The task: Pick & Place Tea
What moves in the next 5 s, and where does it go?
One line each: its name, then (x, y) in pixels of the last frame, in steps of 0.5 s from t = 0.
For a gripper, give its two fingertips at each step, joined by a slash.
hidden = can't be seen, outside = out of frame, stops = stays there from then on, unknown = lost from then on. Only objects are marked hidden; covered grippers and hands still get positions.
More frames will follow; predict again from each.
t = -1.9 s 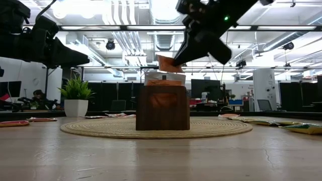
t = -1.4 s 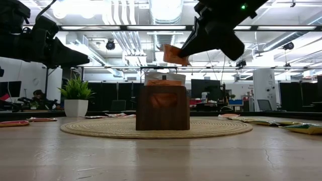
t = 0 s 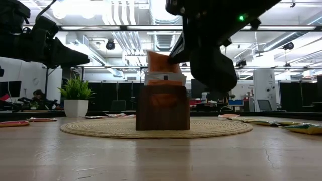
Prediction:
orange and white tea packet: (164, 65) (162, 70) (160, 77) (155, 84) (154, 85) (154, 85) (154, 85) (148, 82) (152, 87) stops
robot's right gripper: (170, 61)/(170, 60) (169, 68)/(169, 68) (169, 73)/(168, 68) (170, 64)/(170, 53) (171, 70)/(171, 66) (177, 51)/(176, 57) (167, 57)/(167, 63) (154, 63)/(154, 69) (161, 69)/(160, 73) (169, 63)/(167, 68) (160, 62)/(159, 68)

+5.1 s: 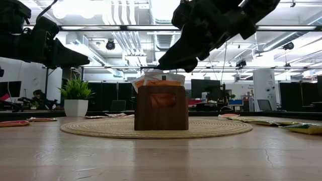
orange and white tea packet: (152, 88) (152, 89) (153, 89) (156, 88) (160, 82) (162, 77) (160, 82) (158, 85) (157, 88) (158, 92) (156, 96)
robot's right gripper: (159, 63)/(158, 68) (154, 70)/(154, 75) (155, 70)/(155, 71) (160, 70)/(160, 70) (165, 55)/(165, 55) (170, 51)/(170, 51) (167, 62)/(167, 62) (167, 73)/(167, 73) (165, 71)/(165, 71) (169, 83)/(169, 83) (168, 79)/(168, 79)

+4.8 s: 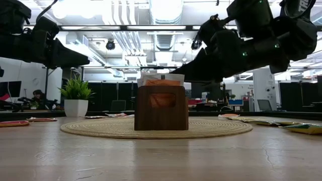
robot's right gripper: (167, 78)/(167, 78) (170, 84)/(170, 84) (171, 75)/(170, 76) (176, 80)/(176, 81) (175, 82)/(175, 84) (175, 85)/(176, 87) (177, 80)/(175, 82) (196, 79)/(196, 79) (226, 72)/(228, 73) (232, 87)/(239, 87) (230, 105)/(238, 104)

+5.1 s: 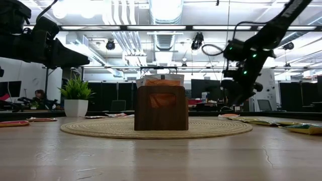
white Tazo tea packet: (229, 116) (228, 116) (228, 115) (223, 112) (206, 91) (201, 75) (193, 60) (178, 62) (169, 64) (163, 61) (166, 78)
robot's right gripper: (229, 108)/(236, 107) (225, 119)/(232, 116) (230, 119)/(232, 118) (224, 111)/(224, 111) (213, 78)/(213, 78) (209, 64)/(209, 64) (209, 46)/(209, 46) (190, 49)/(190, 49) (186, 57)/(186, 57) (178, 45)/(178, 45) (173, 62)/(173, 62)

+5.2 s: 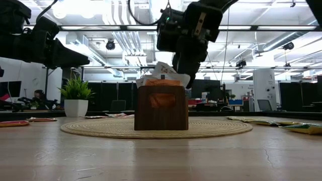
white Tazo tea packet: (167, 85) (168, 82) (167, 81) (165, 87) (164, 90) (165, 85) (163, 85) (162, 85) (162, 86) (160, 86) (159, 87)
robot's right gripper: (179, 73)/(179, 73) (180, 68)/(180, 68) (176, 62)/(176, 62) (174, 69)/(174, 69) (178, 80)/(178, 80) (181, 62)/(180, 62) (177, 73)/(177, 73) (177, 66)/(176, 70) (175, 68)/(170, 76) (163, 67)/(160, 72) (159, 68)/(157, 71)

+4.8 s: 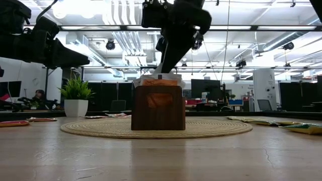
white Tazo tea packet: (159, 87) (159, 87) (159, 87) (159, 87) (161, 81) (161, 81) (158, 86) (158, 84) (159, 85) (159, 92) (158, 95)
robot's right gripper: (164, 74)/(161, 76) (166, 47)/(163, 52) (172, 60)/(169, 63) (168, 73)/(164, 75) (164, 65)/(164, 65) (161, 53)/(161, 53) (153, 59)/(153, 59) (149, 72)/(149, 72) (155, 67)/(155, 67) (149, 72)/(149, 72) (145, 85)/(145, 85)

